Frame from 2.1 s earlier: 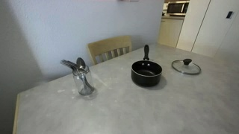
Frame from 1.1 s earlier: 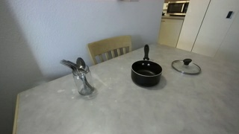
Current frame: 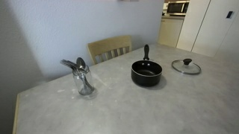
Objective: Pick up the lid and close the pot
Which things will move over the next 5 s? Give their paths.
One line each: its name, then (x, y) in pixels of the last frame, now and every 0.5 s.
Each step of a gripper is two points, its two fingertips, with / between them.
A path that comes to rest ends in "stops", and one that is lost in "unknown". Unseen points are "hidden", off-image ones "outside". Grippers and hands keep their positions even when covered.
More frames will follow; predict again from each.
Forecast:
gripper: outside (232, 21)/outside (222, 34)/(238, 38) (221, 38)/(237, 42) (210, 43)/(228, 46) (202, 52)/(218, 56) (199, 51)/(214, 55) (184, 53)/(195, 59) (179, 56)/(190, 62) (181, 59)/(192, 65) (180, 59)/(191, 65)

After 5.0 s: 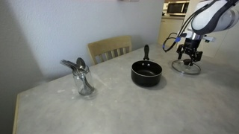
glass lid with black knob: (186, 67) (186, 66) (185, 65) (187, 61) (185, 54) (179, 49) (173, 47) (167, 45) (158, 50) (151, 59) (149, 65)
gripper: (180, 59)/(191, 65) (180, 61)/(189, 66) (183, 62)/(187, 64) (185, 59)/(189, 61) (182, 49)/(186, 51) (177, 44)/(181, 46) (169, 42)/(173, 44) (164, 40)/(168, 43) (155, 44)/(159, 47) (148, 54)/(150, 57) (146, 59)/(147, 63)

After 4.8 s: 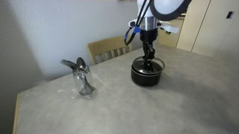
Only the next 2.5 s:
glass lid with black knob: (149, 65) (149, 65) (147, 67) (144, 68) (142, 68) (142, 68)
gripper: (146, 59)/(148, 63) (146, 60)/(148, 64) (145, 60)/(146, 64) (141, 63)/(142, 67) (140, 63)/(141, 67) (140, 59)/(142, 66)

